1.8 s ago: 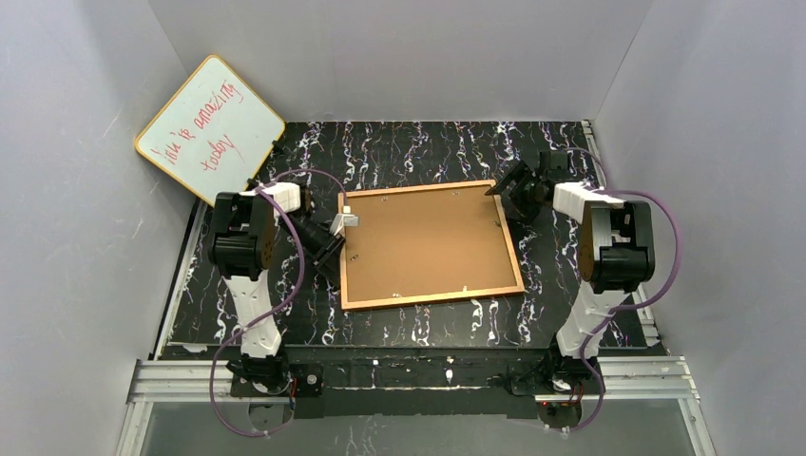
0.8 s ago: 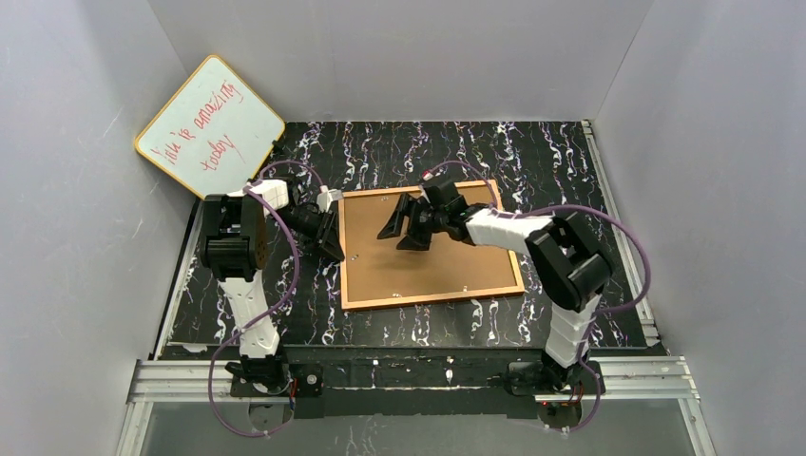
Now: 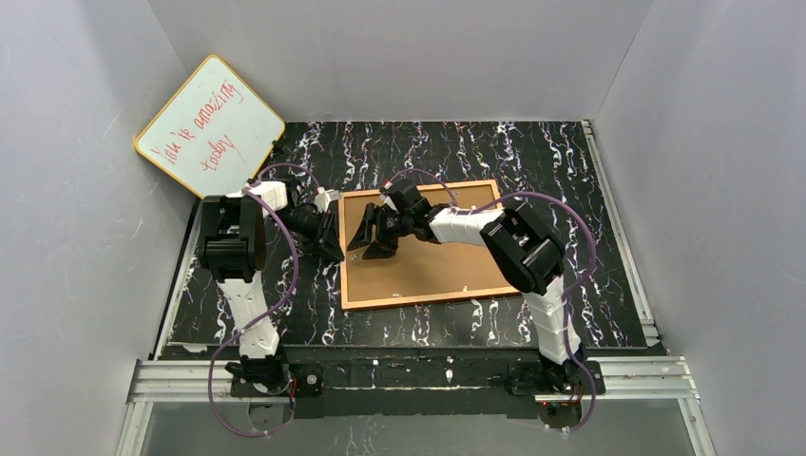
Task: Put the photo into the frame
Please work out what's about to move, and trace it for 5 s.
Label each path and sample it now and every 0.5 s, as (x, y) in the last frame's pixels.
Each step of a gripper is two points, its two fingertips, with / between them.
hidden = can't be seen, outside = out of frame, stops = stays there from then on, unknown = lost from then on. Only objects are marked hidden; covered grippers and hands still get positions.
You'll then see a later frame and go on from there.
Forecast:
robot's left gripper: (342, 260)/(344, 260) (342, 260)/(344, 260) (342, 260)/(344, 260) (342, 260)/(344, 260) (342, 260)/(344, 260) (342, 260)/(343, 259) (337, 259)/(339, 259) (343, 278)/(344, 279) (359, 295)/(361, 297) (374, 291)/(378, 302) (326, 209)/(333, 212)
robot's right gripper: (348, 248)/(363, 256) (346, 248)/(360, 256) (343, 245)/(355, 253) (341, 245)/(353, 252) (338, 246)/(348, 253) (347, 230)/(360, 239) (434, 171)/(455, 188) (496, 194)/(517, 216) (467, 164)/(486, 185) (463, 153)/(485, 172) (491, 203)/(512, 227)

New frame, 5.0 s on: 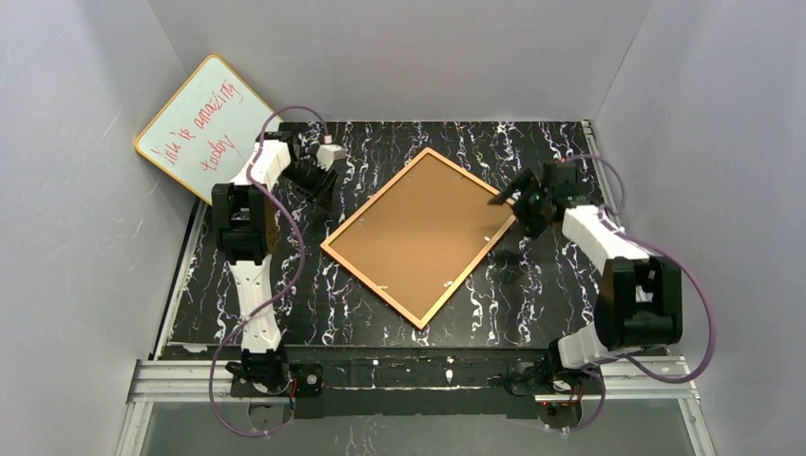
robot's left gripper: (327, 208)/(333, 212) (337, 232)/(342, 235) (340, 269)/(344, 271) (349, 265)/(352, 266) stops
robot's right gripper: (491, 201)/(512, 226) (480, 227)/(498, 252) (489, 190)/(509, 211) (409, 215)/(425, 226) (365, 240)/(381, 249) (355, 244)/(371, 250) (356, 245)/(371, 252) (359, 243)/(374, 249) (359, 244)/(374, 250) (355, 243)/(369, 249) (353, 244)/(366, 250)

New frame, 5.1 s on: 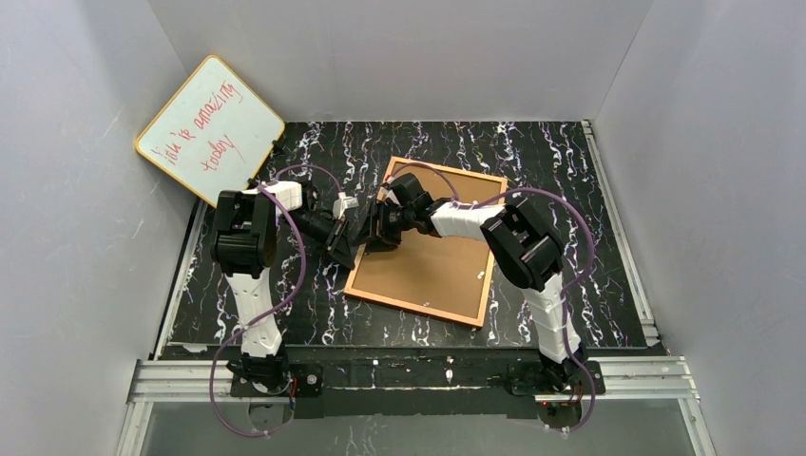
robot's left gripper: (353, 269)/(354, 269) (354, 245)/(358, 245) (367, 213)/(371, 211) (372, 218)/(375, 218) stops
robot's right gripper: (354, 243)/(367, 249) (387, 207)/(402, 217) (394, 185)/(408, 194) (389, 181)/(401, 190) (381, 177)/(391, 186) (378, 178)/(389, 187) (396, 176)/(406, 186) (380, 185)/(391, 194) stops

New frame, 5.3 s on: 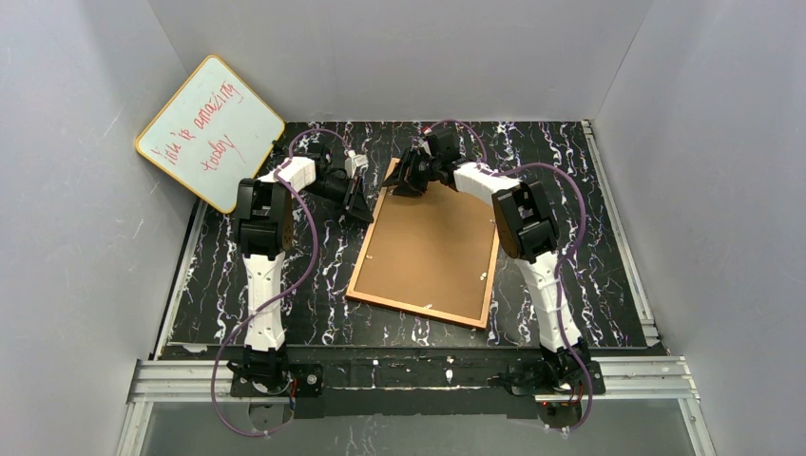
robot's left gripper: (372, 223)/(373, 222) (372, 223)/(373, 223) (372, 223)/(373, 223) (366, 228)/(368, 228) (350, 259)/(352, 259) (361, 282)/(363, 283) (370, 282)/(374, 285) (297, 207)/(316, 215) (250, 208)/(277, 207) (256, 217)/(281, 215) (262, 219)/(284, 217)
robot's right gripper: (383, 184)/(393, 191) (381, 183)/(391, 190) (380, 183)/(389, 190) (383, 172)/(402, 183) (496, 187)/(520, 208) (480, 200)/(501, 222) (471, 173)/(495, 191) (406, 172)/(435, 181) (365, 241)/(389, 235) (372, 241)/(386, 237) (373, 242)/(379, 240)

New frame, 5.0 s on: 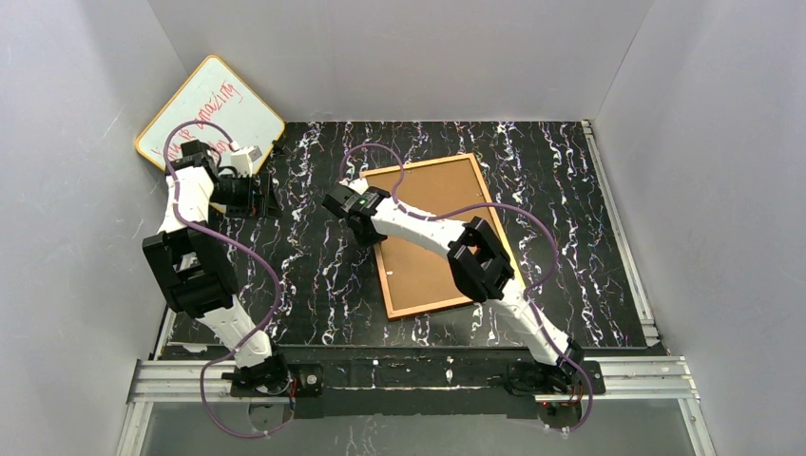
wooden picture frame: (437, 233) (414, 229) (364, 208) (362, 193) (377, 185) (393, 179) (391, 178) (394, 178) (407, 177) (424, 184) (441, 192)
robot's left gripper: (261, 218)/(284, 217) (286, 248)/(303, 246) (281, 201)/(298, 200) (315, 174)/(333, 176) (344, 154)/(362, 158) (368, 155)/(386, 161) (341, 160)/(361, 164) (370, 154)/(387, 160) (387, 152)/(404, 160) (401, 157)/(417, 166) (386, 178)/(402, 185)
robot's right gripper: (373, 242)/(379, 240) (349, 230)/(355, 230) (311, 169)/(316, 172) (333, 153)/(336, 157) (361, 126)/(363, 131) (379, 83)/(381, 89) (390, 146)/(409, 163) (397, 147)/(419, 167) (409, 135)/(431, 156) (422, 147)/(449, 164) (457, 173)/(485, 181)

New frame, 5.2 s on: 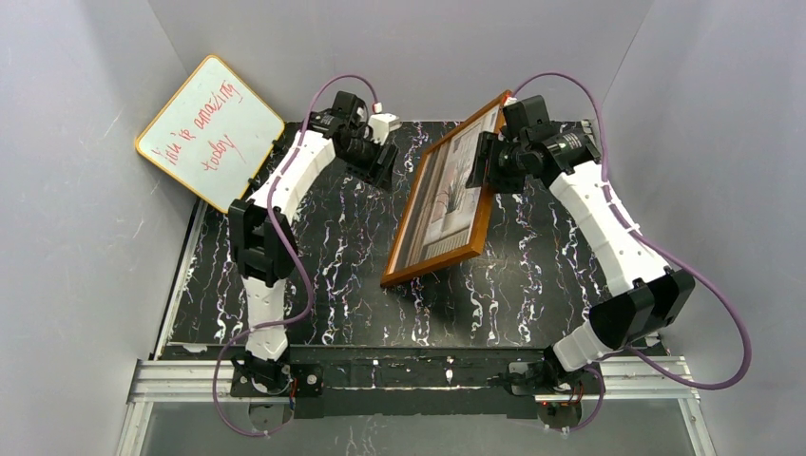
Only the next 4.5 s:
wooden picture frame: (447, 194) (427, 205) (406, 216) (387, 225) stops
robot's left gripper: (374, 183)/(390, 189) (338, 196)/(355, 201) (310, 220)/(326, 226) (298, 236)/(313, 243) (294, 233)/(315, 244) (292, 223)/(319, 231) (279, 231)/(308, 229) (279, 234)/(308, 230) (290, 234)/(321, 234) (286, 229)/(318, 229)
robot's right gripper: (465, 184)/(488, 190) (463, 212)/(479, 216) (439, 226)/(451, 229) (435, 237)/(447, 240) (428, 235)/(450, 242) (453, 215)/(484, 222) (520, 207)/(553, 219) (543, 211)/(576, 228) (542, 226)/(575, 241) (528, 225)/(561, 233)

